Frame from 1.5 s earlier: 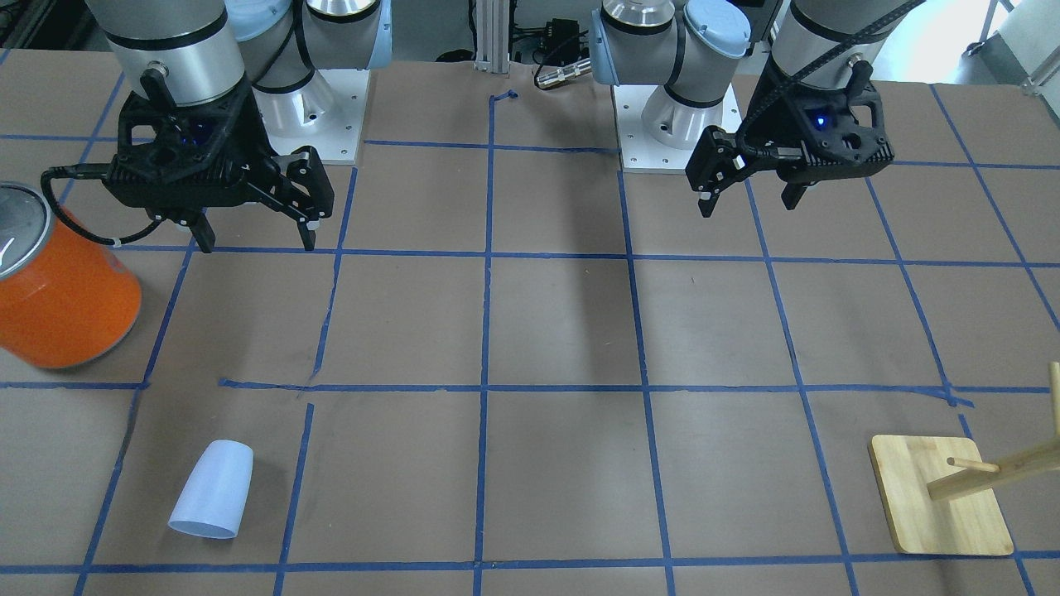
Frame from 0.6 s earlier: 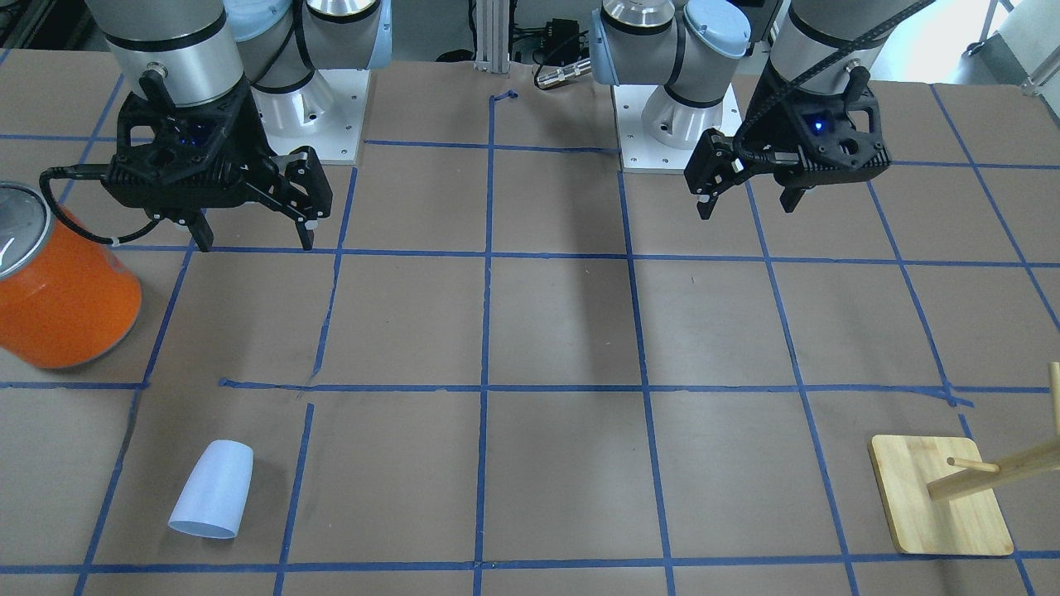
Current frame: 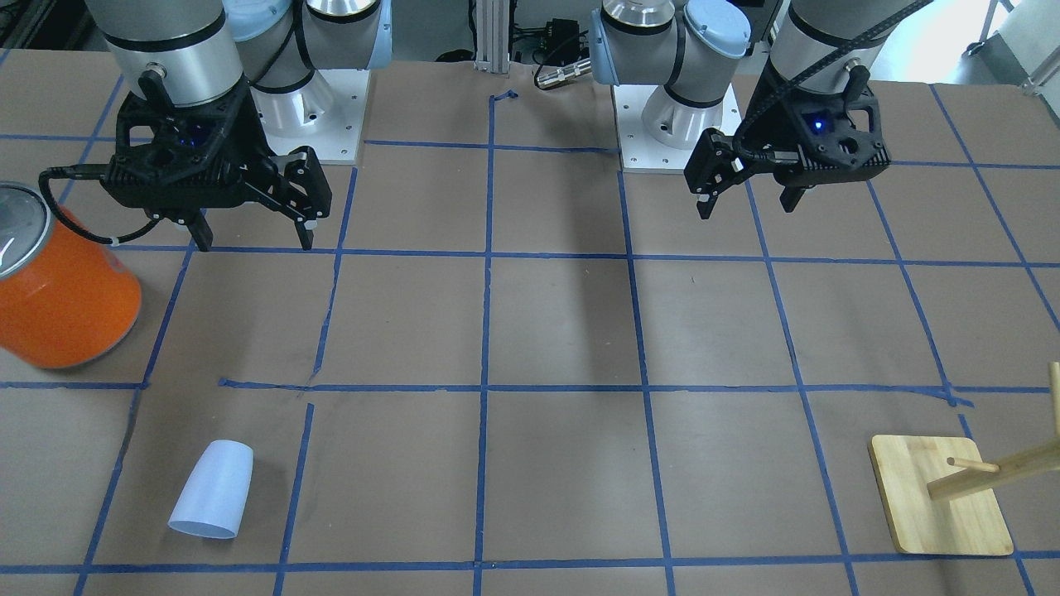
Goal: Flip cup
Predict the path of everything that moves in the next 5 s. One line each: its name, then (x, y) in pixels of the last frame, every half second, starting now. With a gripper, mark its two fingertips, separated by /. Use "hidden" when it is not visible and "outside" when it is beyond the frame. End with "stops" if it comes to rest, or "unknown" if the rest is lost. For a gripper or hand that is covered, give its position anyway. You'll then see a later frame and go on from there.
light blue cup: (212, 490) (212, 490) (212, 490) (212, 490) (212, 490) (212, 490) (212, 490) (212, 490) (210, 490) (255, 487) (303, 484)
robot's right gripper: (306, 244)/(213, 245) (306, 243)/(213, 245) (305, 243)/(212, 245) (304, 245)/(211, 246) (299, 255)/(203, 256) (248, 327)/(148, 326) (222, 440)/(131, 446) (211, 488)/(135, 489) (232, 487)/(162, 487) (243, 488)/(177, 490) (252, 487)/(193, 494)

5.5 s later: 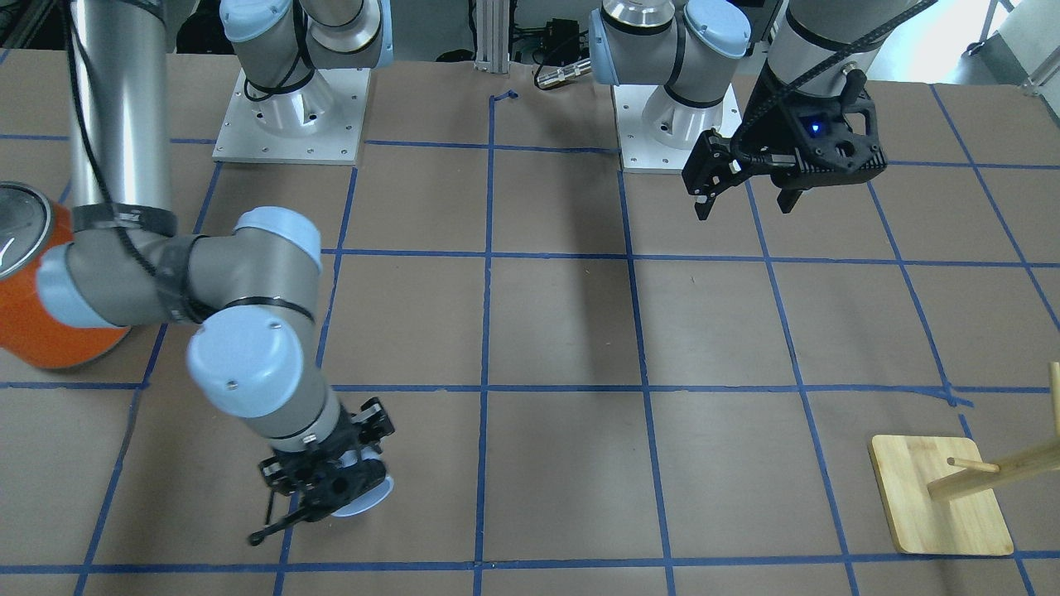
light blue cup: (354, 480) (419, 459) (483, 438) (534, 422) stops
robot's left gripper: (778, 208)/(703, 215) (778, 208)/(703, 215) (778, 208)/(703, 215) (779, 208)/(703, 215) (781, 207)/(705, 213) (764, 217)/(691, 221) (740, 260)/(679, 261) (672, 320)/(626, 320) (630, 362)/(593, 357) (612, 397)/(582, 383) (613, 419)/(589, 401)
robot's right gripper: (378, 447)/(325, 479) (483, 399)/(465, 451) (533, 399)/(540, 448) (530, 396)/(537, 446) (519, 373)/(525, 432) (481, 317)/(461, 379) (451, 301)/(386, 343) (361, 253)/(270, 272) (293, 230)/(195, 238) (261, 209)/(163, 212) (262, 209)/(168, 204)

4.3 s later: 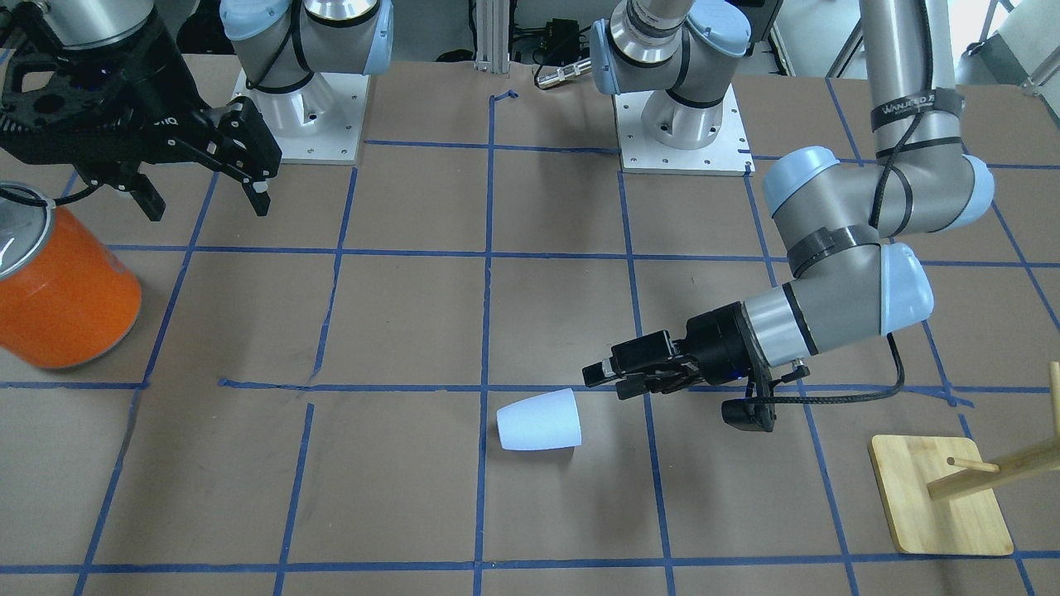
robot's left gripper: (618, 385)/(586, 375) (613, 411)/(587, 393) (605, 424)/(583, 406) (587, 416)/(571, 399) (570, 405)/(554, 392) (561, 403)/(545, 390) (567, 417)/(550, 402) (569, 420)/(551, 409) (565, 419)/(549, 412) (556, 418)/(547, 415) (553, 419)/(550, 418)

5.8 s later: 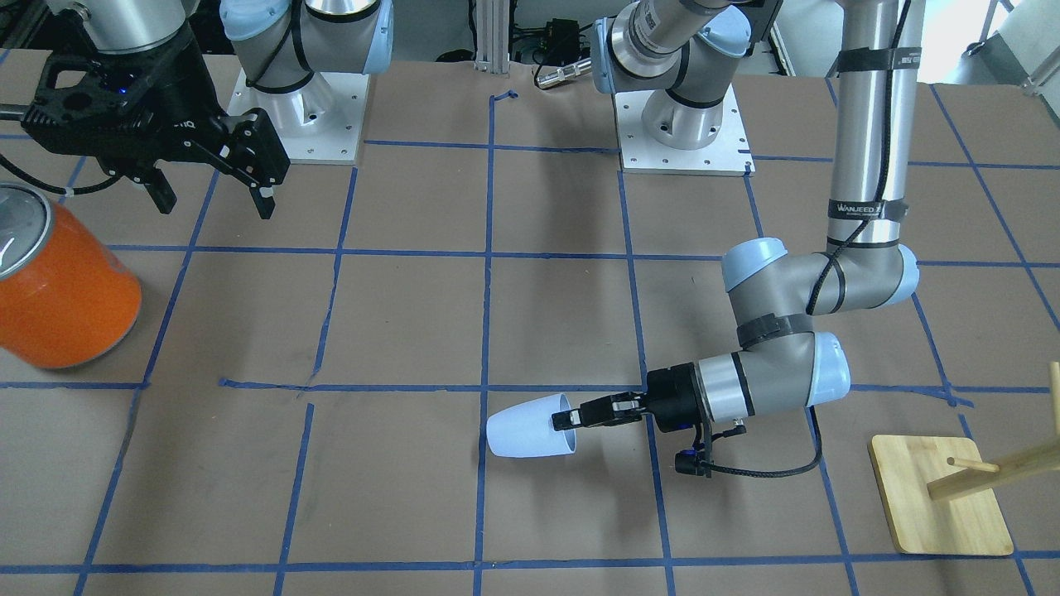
light blue cup: (530, 427) (605, 439) (711, 452) (779, 457) (786, 455) stops
robot's left gripper: (555, 426)/(555, 426) (581, 431)/(580, 431) (693, 441)/(691, 441) (777, 442)/(775, 441) (778, 436)/(776, 435) (784, 440)/(782, 440) (794, 441)/(783, 437) (820, 441)/(767, 428) (823, 397)/(753, 387) (770, 287)/(694, 285) (744, 204)/(666, 197)

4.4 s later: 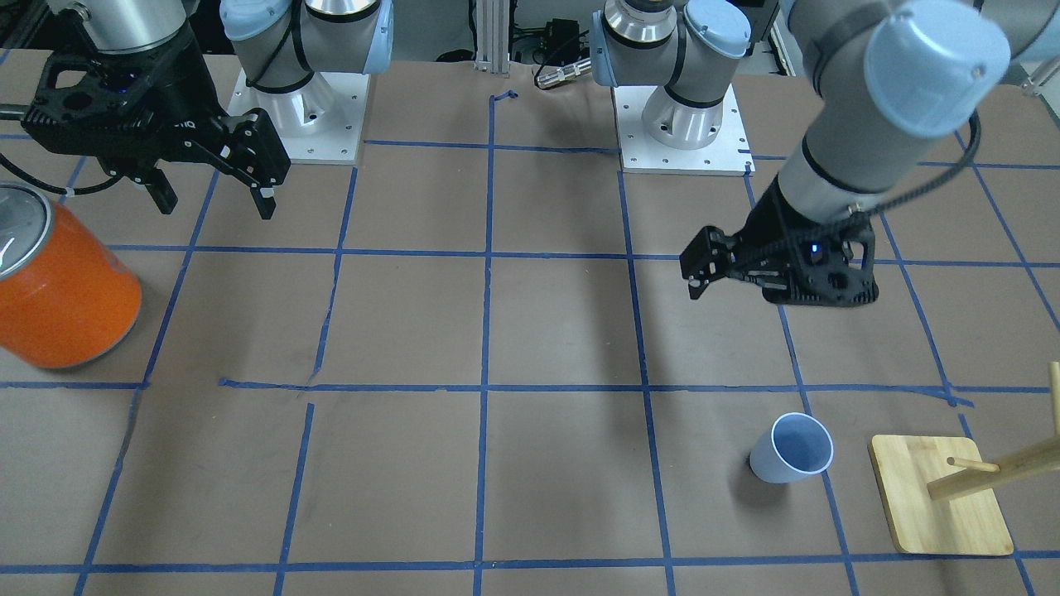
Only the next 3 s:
robot's left gripper: (772, 303)/(697, 300) (747, 209)/(669, 203) (761, 205)/(680, 200) (766, 204)/(686, 200) (766, 206)/(686, 202) stops

